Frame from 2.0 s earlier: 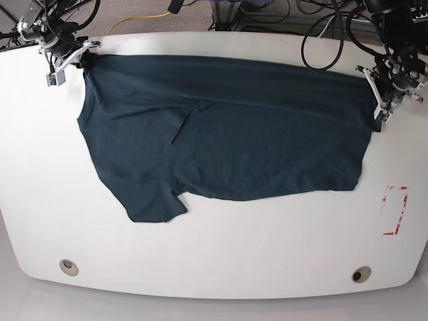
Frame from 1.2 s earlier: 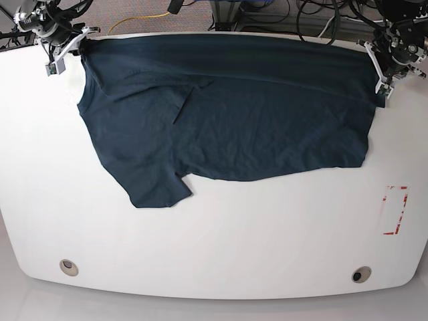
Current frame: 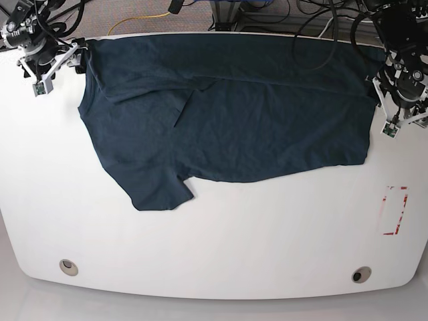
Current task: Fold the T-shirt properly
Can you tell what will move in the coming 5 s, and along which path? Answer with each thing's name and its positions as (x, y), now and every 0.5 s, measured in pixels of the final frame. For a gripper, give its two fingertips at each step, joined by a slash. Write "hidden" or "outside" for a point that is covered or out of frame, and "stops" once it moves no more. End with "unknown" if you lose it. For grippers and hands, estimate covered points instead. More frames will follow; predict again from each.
dark blue T-shirt: (223, 110) (223, 110) (223, 110) (223, 110) (223, 110) (223, 110) (223, 110) (225, 111) (226, 112) (228, 111) (232, 101)
robot's left gripper: (409, 122)/(384, 109) (401, 132)/(376, 120) (401, 141)/(376, 130) (400, 142)/(376, 131) (397, 158)/(372, 148) (391, 175)/(357, 169) (378, 169)/(345, 161) (363, 169)/(338, 163) (353, 161)/(351, 161) (364, 166)/(363, 166) (379, 148)/(378, 148)
robot's right gripper: (81, 75)/(54, 80) (90, 103)/(64, 105) (94, 152)/(69, 153) (104, 174)/(82, 173) (128, 178)/(107, 177) (132, 175)/(120, 175) (131, 169)/(119, 170) (129, 169)/(124, 169) (120, 169)/(119, 169) (100, 171)/(99, 171) (105, 134)/(104, 134)

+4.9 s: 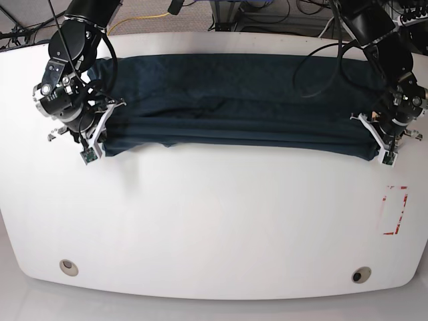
dark blue T-shirt: (233, 103) (230, 93) (229, 86) (229, 86) (229, 86) (229, 86) (229, 86) (229, 86) (230, 85) (235, 84) (237, 84)
robot's left gripper: (379, 154)/(377, 154) (377, 122)/(376, 122) (399, 116)/(376, 107) (407, 129)/(384, 121) (391, 101)/(369, 94) (389, 100)/(367, 94) stops
robot's right gripper: (101, 142)/(100, 142) (105, 108)/(104, 109) (112, 90)/(89, 98) (123, 120)/(102, 127) (118, 138)/(99, 142) (128, 138)/(108, 142) (149, 137)/(130, 144) (166, 131)/(148, 138) (152, 129)/(151, 129) (145, 109)/(144, 109) (139, 87)/(138, 87)

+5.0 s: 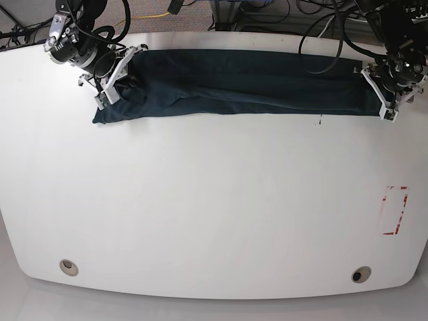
dark blue T-shirt: (237, 84) (237, 85) (235, 86) (226, 104) (221, 105) (221, 105) (211, 105) (202, 106) (191, 106) (184, 106) (182, 106)
robot's left gripper: (387, 98)/(366, 92) (386, 100)/(365, 94) (386, 104)/(365, 98) (379, 113)/(357, 108) (392, 121)/(367, 117) (382, 107)/(360, 106) (358, 114)/(346, 113) (356, 117)/(352, 116) (270, 122)/(267, 119) (230, 121)/(227, 118) (232, 128)/(219, 116)
robot's right gripper: (139, 87)/(138, 87) (129, 84)/(106, 91) (159, 91)/(138, 98) (140, 117)/(121, 121) (131, 119)/(112, 122) (132, 117)/(113, 121) (134, 117)/(115, 120) (137, 115)/(118, 118) stops

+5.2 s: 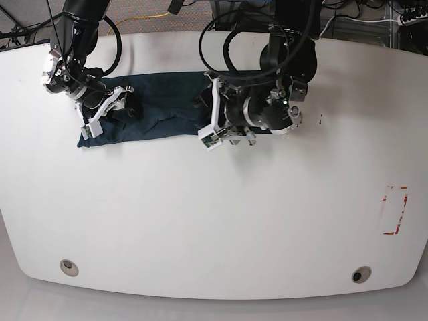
dark blue T-shirt: (182, 106) (182, 106) (182, 106) (182, 106) (183, 106) (180, 106) (167, 112) (182, 120) (189, 121) (192, 120) (193, 119)
robot's left gripper: (211, 130)/(197, 112) (230, 153)/(214, 134) (281, 124)/(269, 110) (282, 114)/(270, 103) (281, 114)/(269, 103) (281, 114)/(269, 103) (254, 121)/(242, 112) (242, 122)/(230, 114) (242, 121)/(230, 113) (245, 121)/(233, 113) (307, 144)/(294, 138)
robot's right gripper: (138, 115)/(119, 119) (138, 119)/(119, 122) (121, 137)/(97, 141) (83, 134)/(62, 127) (117, 129)/(96, 125) (109, 121)/(106, 121) (89, 128)/(86, 129) (161, 126)/(158, 127) (214, 130)/(206, 134) (235, 116)/(205, 135) (258, 112)/(231, 135)

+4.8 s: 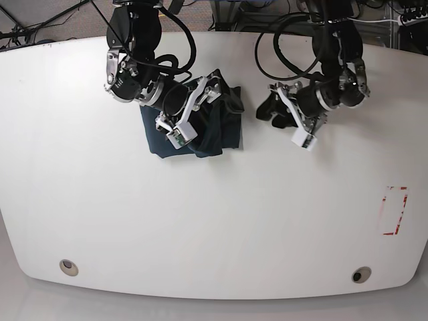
dark blue T-shirt: (192, 118) (195, 121) (195, 116) (196, 115) (197, 114) (197, 117) (199, 121) (201, 126) (225, 125) (264, 91) (288, 67)
robot's left gripper: (272, 129)/(259, 123) (351, 141)/(338, 136) (323, 138)/(310, 130) (296, 143)/(284, 133) (287, 151)/(274, 139) (233, 131)/(223, 117) (224, 114)/(215, 99) (240, 135)/(231, 121) (267, 174)/(258, 160) (292, 186)/(280, 172) (296, 149)/(283, 135)
robot's right gripper: (238, 116)/(208, 137) (277, 107)/(251, 136) (229, 92)/(202, 118) (251, 78)/(227, 104) (239, 85)/(214, 112) (175, 142)/(164, 150) (162, 150)/(156, 153) (160, 147)/(154, 150) (189, 116)/(183, 121) (255, 82)/(250, 88) (258, 93)/(252, 100)

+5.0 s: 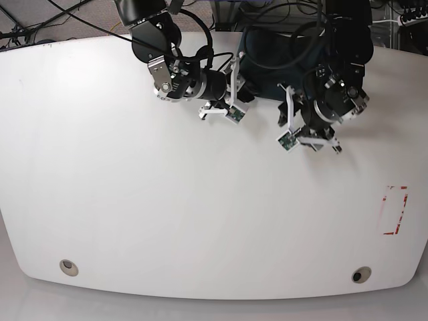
dark blue T-shirt: (288, 67) (274, 76) (265, 78) (257, 83) (249, 87) (246, 98) (244, 109) (262, 118) (271, 124) (270, 128) (274, 127)
robot's left gripper: (296, 149)/(283, 135) (332, 106)/(319, 98) (318, 93)/(306, 85) (324, 112)/(312, 104) (340, 146)/(328, 138) (301, 93)/(289, 84) (296, 129)/(285, 122) (309, 171)/(299, 164) (325, 162)/(313, 153) (315, 112)/(304, 103) (307, 109)/(296, 99)
robot's right gripper: (258, 93)/(252, 100) (240, 111)/(234, 117) (234, 117)/(228, 123) (210, 134)/(203, 140) (203, 111)/(190, 123) (216, 92)/(204, 105) (211, 87)/(199, 99) (243, 75)/(234, 88) (262, 95)/(251, 109) (214, 136)/(200, 146) (207, 145)/(194, 154)

